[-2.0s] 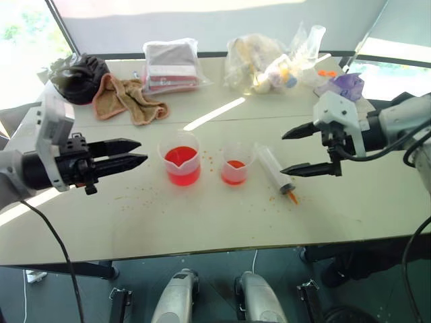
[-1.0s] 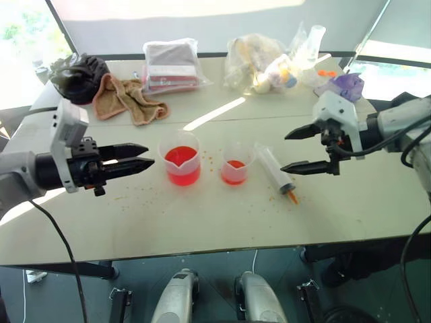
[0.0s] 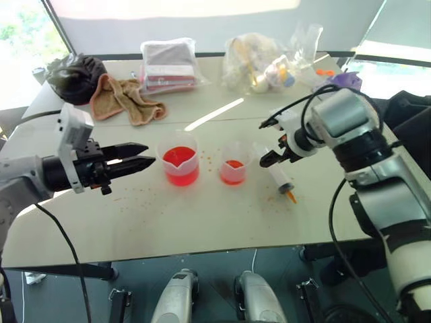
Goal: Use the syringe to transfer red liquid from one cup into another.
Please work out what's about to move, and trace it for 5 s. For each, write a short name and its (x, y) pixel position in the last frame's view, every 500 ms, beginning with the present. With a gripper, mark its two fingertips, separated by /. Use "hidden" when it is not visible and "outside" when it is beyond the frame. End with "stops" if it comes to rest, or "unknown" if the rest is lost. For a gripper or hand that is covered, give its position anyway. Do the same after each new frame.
clear syringe with orange tip: (275, 171) (278, 170) (273, 119) (199, 61) (166, 117) (164, 131) (163, 134) (162, 135) (164, 139) (165, 137) (166, 134)
left gripper: (156, 159)/(149, 147) (154, 161)/(145, 150) (150, 143)/(141, 131) (140, 114)/(131, 102) (138, 113)/(129, 102) (155, 122)/(147, 111) (161, 127)/(153, 115) (162, 124)/(154, 113) (168, 119)/(164, 113) (169, 112)/(163, 108) (171, 108)/(164, 103)
right gripper: (261, 164)/(279, 141) (262, 166)/(275, 154) (258, 113)/(275, 103) (182, 58)/(206, 50) (151, 117)/(171, 104) (148, 133)/(167, 119) (149, 136)/(166, 121) (148, 138)/(166, 122) (150, 139)/(168, 125) (151, 137)/(170, 124) (152, 135)/(172, 123)

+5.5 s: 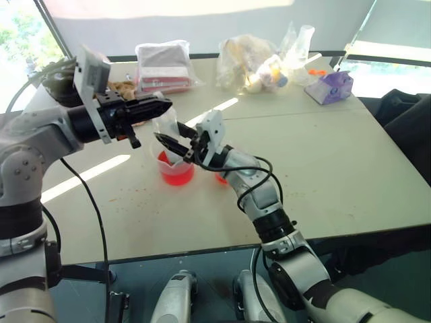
clear syringe with orange tip: (168, 131) (168, 131) (166, 127) (158, 121) (163, 99) (201, 60) (232, 83) (232, 94) (233, 95) (236, 97) (237, 100)
left gripper: (172, 103)/(165, 98) (172, 100)/(165, 96) (172, 99)/(167, 93) (147, 109)/(137, 99) (126, 119)/(114, 110) (152, 110)/(141, 101) (191, 92)/(182, 82) (221, 71)/(212, 62) (218, 72)/(209, 61) (218, 71)/(209, 61) (233, 75)/(225, 64)
right gripper: (154, 133)/(174, 121) (154, 134)/(174, 123) (153, 134)/(172, 122) (145, 131)/(164, 117) (150, 109)/(171, 95) (183, 68)/(209, 58) (215, 89)/(238, 80) (216, 102)/(239, 93) (218, 105)/(240, 96) (221, 106)/(242, 98) (222, 108)/(243, 100)

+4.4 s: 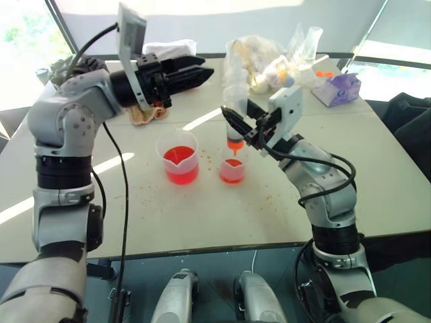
clear syringe with orange tip: (236, 96) (236, 98) (239, 109) (238, 112) (235, 119) (235, 118) (231, 108) (233, 88) (280, 96) (270, 148) (263, 162)
left gripper: (214, 70)/(205, 60) (231, 75)/(222, 65) (242, 74)/(236, 63) (239, 77)/(233, 72) (233, 86)/(231, 81) (234, 95)/(230, 85) (213, 81)/(206, 73) (164, 123)/(156, 112) (172, 151)/(163, 141) (175, 159)/(167, 148) (172, 159)/(164, 149)
right gripper: (221, 106)/(242, 98) (221, 107)/(242, 99) (224, 111)/(245, 103) (223, 114)/(244, 106) (220, 115)/(242, 108) (220, 118)/(241, 110) (216, 108)/(238, 99) (215, 86)/(240, 76) (267, 89)/(281, 81) (255, 144)/(270, 132) (253, 153)/(272, 135)

